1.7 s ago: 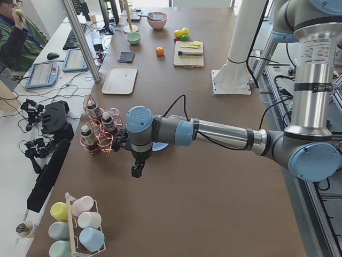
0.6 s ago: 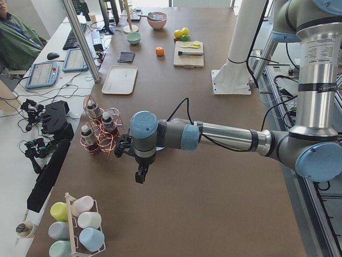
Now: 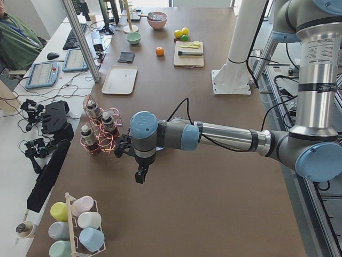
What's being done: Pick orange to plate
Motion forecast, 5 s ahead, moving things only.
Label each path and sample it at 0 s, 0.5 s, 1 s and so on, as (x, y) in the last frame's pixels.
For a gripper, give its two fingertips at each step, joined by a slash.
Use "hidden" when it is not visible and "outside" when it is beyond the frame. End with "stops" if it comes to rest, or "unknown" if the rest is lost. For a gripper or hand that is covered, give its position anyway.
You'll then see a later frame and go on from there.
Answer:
robot's left gripper: (143, 180)/(150, 161) (142, 179)/(149, 161) (142, 178)/(149, 159) (142, 180)/(150, 161) (140, 177)/(148, 159) (140, 177)/(148, 159) (140, 178)/(148, 159) (142, 165)/(148, 148) (147, 155)/(152, 141) (149, 152)/(153, 139) (149, 153)/(153, 141)
robot's right gripper: outside outside outside outside outside outside outside (162, 4)/outside (159, 10)/(160, 6) (159, 13)/(160, 9) (159, 13)/(160, 10)

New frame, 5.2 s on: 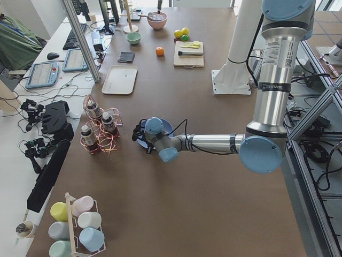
blue plate: (155, 134) (157, 131) (156, 115) (155, 97) (155, 81) (164, 77) (169, 75) (171, 76) stops
robot's left gripper: (150, 151)/(153, 143) (150, 145)/(150, 145) (146, 126)/(146, 125) (150, 106)/(150, 106) (159, 90)/(159, 89) (169, 85)/(169, 85) (174, 87)/(174, 86) (167, 90)/(165, 84) (160, 92)/(158, 81) (159, 92)/(157, 81) (157, 93)/(155, 81)
robot's right gripper: (159, 13)/(160, 10) (159, 13)/(160, 10) (158, 16)/(159, 12) (155, 29)/(157, 24) (154, 38)/(156, 33) (155, 44)/(157, 38) (155, 45)/(157, 40) (157, 47)/(158, 41) (158, 51)/(159, 45) (158, 53)/(159, 47) (157, 53)/(158, 49)

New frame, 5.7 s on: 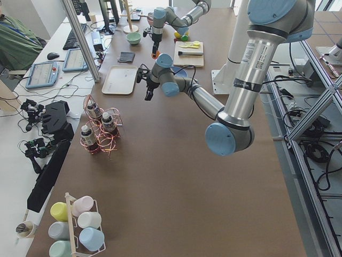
orange: (156, 55) (162, 63) (167, 71) (170, 74) stops
robot's left gripper: (146, 100)/(148, 88) (141, 118)/(144, 105) (142, 136)/(145, 122) (142, 144)/(145, 129) (142, 146)/(146, 131) (138, 154)/(143, 140) (136, 170)/(144, 154) (141, 180)/(149, 162) (145, 184)/(152, 166) (148, 191)/(155, 172) (146, 189)/(153, 170)
robot's right gripper: (153, 57)/(155, 52) (160, 68)/(162, 63) (166, 76)/(167, 70) (169, 79)/(170, 74) (169, 79)/(170, 71) (166, 68)/(167, 61) (158, 44)/(159, 38) (159, 18)/(158, 13) (170, 3)/outside (173, 0)/outside outside

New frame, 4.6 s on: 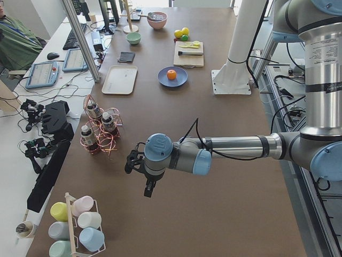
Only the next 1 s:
robot's left gripper: (149, 192)/(155, 172) (145, 188)/(152, 169) (143, 187)/(150, 168)

